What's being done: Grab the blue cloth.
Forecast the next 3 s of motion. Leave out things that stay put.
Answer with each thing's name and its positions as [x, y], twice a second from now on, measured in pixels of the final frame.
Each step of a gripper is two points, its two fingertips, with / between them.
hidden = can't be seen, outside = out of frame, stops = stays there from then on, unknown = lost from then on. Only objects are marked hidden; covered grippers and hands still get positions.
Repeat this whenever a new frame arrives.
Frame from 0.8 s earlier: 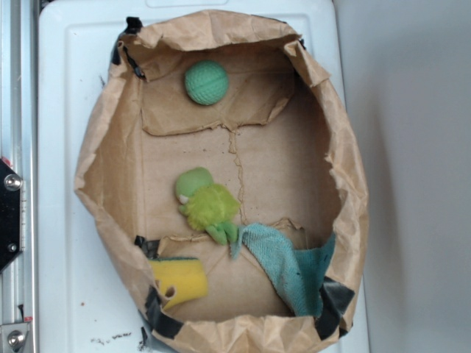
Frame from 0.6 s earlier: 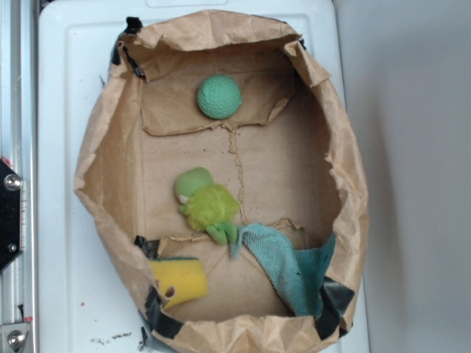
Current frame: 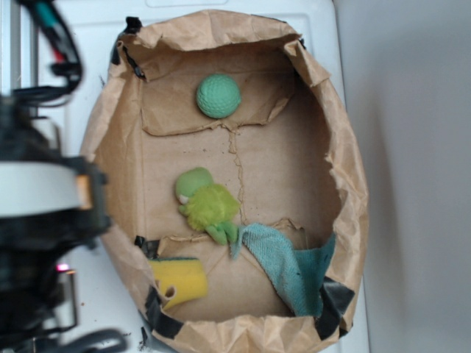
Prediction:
blue cloth: [288, 266] [288, 266] [288, 266] [288, 266] [288, 266] [292, 268] [297, 279]
black robot gripper: [37, 154]/[40, 276] [158, 151]/[153, 266] [230, 168]/[222, 271] [268, 189]/[258, 282] [284, 213]/[272, 296] [289, 241]/[281, 289] [284, 260]/[281, 277]

